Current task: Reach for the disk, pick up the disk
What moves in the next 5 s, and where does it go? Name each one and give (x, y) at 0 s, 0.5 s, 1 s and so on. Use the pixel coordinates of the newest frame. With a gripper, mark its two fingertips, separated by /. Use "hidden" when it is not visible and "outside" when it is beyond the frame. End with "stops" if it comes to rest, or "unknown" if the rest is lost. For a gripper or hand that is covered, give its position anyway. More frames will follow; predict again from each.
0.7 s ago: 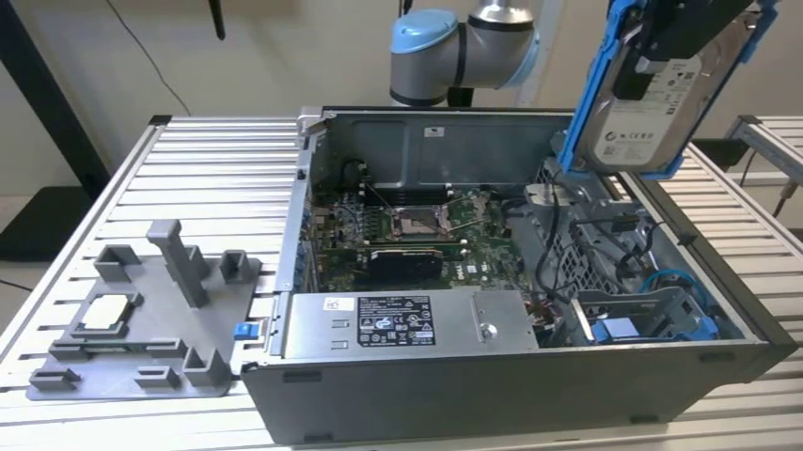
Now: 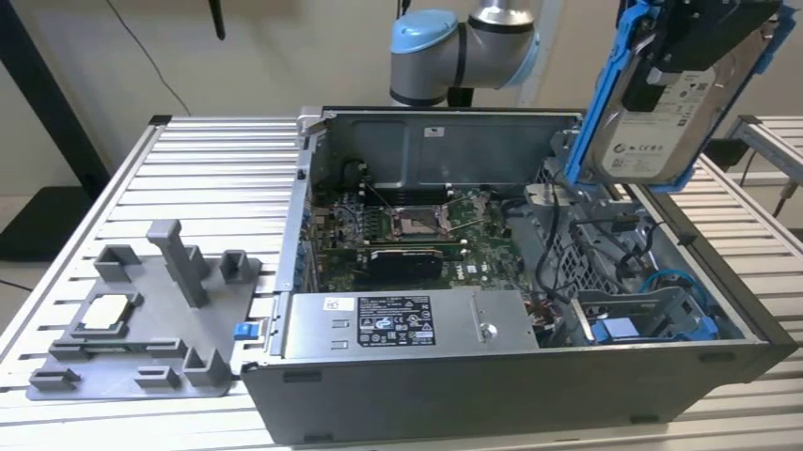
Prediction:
hard disk in blue caddy: (666, 96) (673, 105) (680, 114) (687, 123) (694, 133) (702, 143) (709, 152) (715, 161) (720, 168) (725, 173) (726, 177)
black robot gripper: (639, 110)/(630, 99) (646, 118)/(636, 106) (653, 127)/(643, 114) (661, 138)/(651, 124) (670, 148)/(659, 135) (679, 160)/(667, 145) (685, 170)/(674, 155) (690, 178)/(678, 163) (695, 185)/(683, 170) (702, 191)/(690, 175) (704, 195)/(691, 179)

